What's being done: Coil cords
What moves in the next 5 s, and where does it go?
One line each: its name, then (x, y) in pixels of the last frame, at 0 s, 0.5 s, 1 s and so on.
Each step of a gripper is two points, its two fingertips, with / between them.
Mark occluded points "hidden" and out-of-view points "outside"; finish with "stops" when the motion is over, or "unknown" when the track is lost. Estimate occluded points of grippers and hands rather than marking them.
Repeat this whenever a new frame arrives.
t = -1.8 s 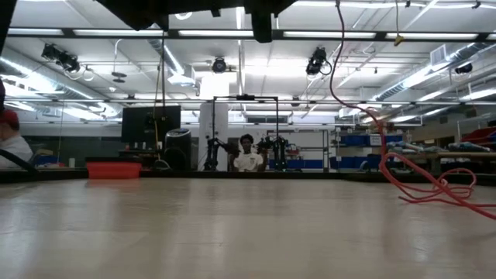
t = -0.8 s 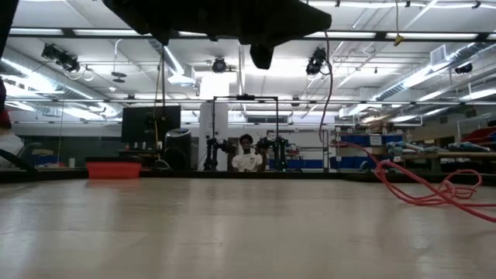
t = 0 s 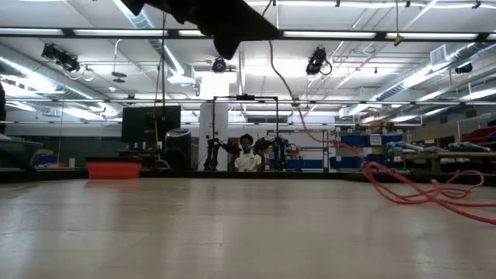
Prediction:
red cord: (381, 164) (366, 163) (360, 159) (358, 159) (356, 160) (354, 163) (352, 166) stops
black spool: hidden (346, 1) (370, 60) hidden hidden hidden hidden hidden hidden hidden hidden
robot's left gripper: (276, 36)/(276, 36) (247, 40)/(247, 40) (251, 29)/(251, 29) outside outside outside outside outside outside outside outside
robot's right gripper: outside outside (374, 43)/(374, 43) (378, 6)/(378, 7) outside outside outside outside outside outside outside

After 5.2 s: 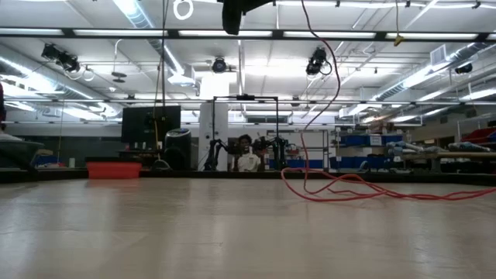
red cord: (352, 169) (350, 170) (343, 170) (345, 170) (346, 170) (350, 167) (351, 169) (351, 168) (347, 163) (343, 153) (345, 151)

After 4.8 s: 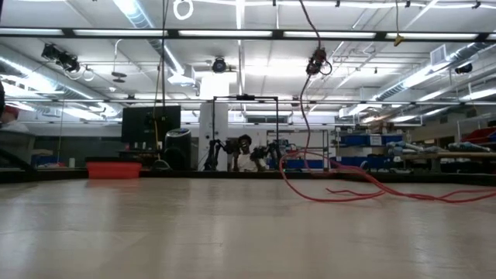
red cord: (345, 151) (345, 151) (345, 153) (353, 158) (362, 163) (354, 159) (348, 153) (347, 153) (347, 150) stops
robot's right gripper: outside outside outside outside outside outside outside outside outside (328, 64)/(329, 63) (331, 37)/(333, 36)

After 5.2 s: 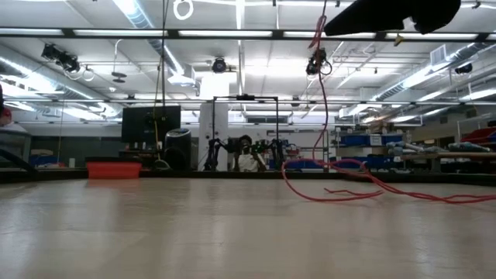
red cord: (347, 147) (347, 147) (345, 151) (344, 157) (348, 141) (350, 138) (331, 135) (324, 134) (362, 139) (403, 133) (401, 141)
robot's left gripper: outside outside outside outside (300, 10)/(300, 10) (305, 9)/(305, 9) (309, 0)/(309, 0) (307, 5)/(307, 5) outside outside outside
robot's right gripper: (328, 31)/(329, 29) (323, 22)/(322, 18) (311, 29)/(310, 25) (296, 4)/(296, 4) outside outside outside outside outside outside outside

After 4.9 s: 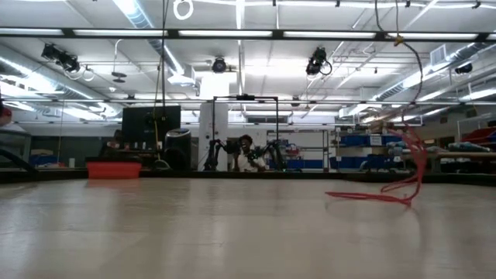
red cord: (401, 139) (397, 146) (361, 159) (341, 162) (329, 154) (319, 147) (332, 146) (345, 147) (345, 147) stops
robot's right gripper: outside (337, 18)/(337, 18) (314, 17)/(314, 17) outside outside outside outside outside (335, 1)/(336, 1) (334, 32)/(335, 34) (331, 40)/(332, 41)

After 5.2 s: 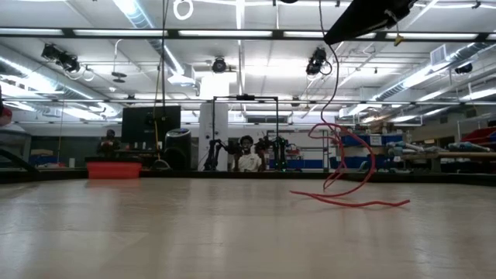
red cord: (341, 145) (339, 143) (337, 147) (336, 151) (334, 149) (332, 145) (330, 147) (332, 153) (342, 158) (338, 163) (339, 163)
black spool: (289, 0) (290, 0) (290, 0) (290, 0) hidden (325, 1) (324, 5) (324, 8) (317, 4) (319, 2) (322, 2)
robot's left gripper: outside outside outside outside outside outside (310, 1)/(310, 0) (313, 6)/(313, 5) outside outside outside
robot's right gripper: (327, 40)/(328, 41) (322, 42)/(322, 42) (323, 57)/(324, 58) (326, 72)/(326, 72) (311, 64)/(311, 64) (323, 48)/(323, 48) (315, 48)/(315, 48) (314, 51)/(315, 52) (388, 45)/(387, 47) outside outside

